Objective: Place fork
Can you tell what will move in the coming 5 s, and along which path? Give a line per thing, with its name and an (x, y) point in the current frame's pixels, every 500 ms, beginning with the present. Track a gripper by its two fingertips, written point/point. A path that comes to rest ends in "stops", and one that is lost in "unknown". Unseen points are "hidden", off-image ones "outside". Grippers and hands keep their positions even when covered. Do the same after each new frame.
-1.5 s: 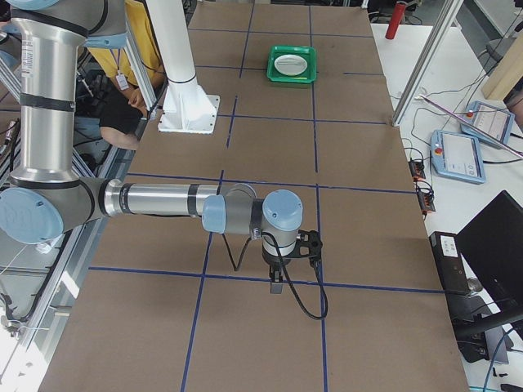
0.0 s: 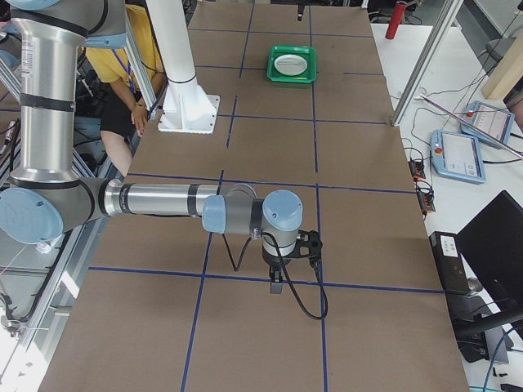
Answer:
pale plastic fork: (292, 63) (292, 63) (292, 63) (292, 63) (292, 62) (291, 61) (290, 59) (290, 57) (292, 52) stops
right gripper: (299, 21)/(300, 19) (297, 36)/(298, 33) (296, 50)/(297, 47) (294, 63)/(295, 61) (292, 64)/(293, 62) (292, 62)/(292, 60) (291, 60)/(292, 58) (291, 57)/(292, 56) (293, 53)/(294, 51) stops

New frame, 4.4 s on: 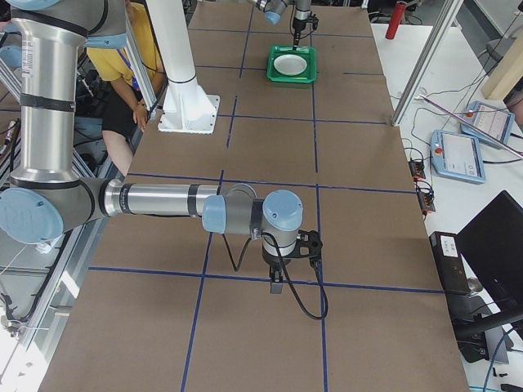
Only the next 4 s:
right gripper: (294, 50)/(295, 48) (296, 53)/(296, 52) (296, 55)/(296, 53) (299, 40)/(299, 38) (303, 17)/(303, 15) outside outside outside outside

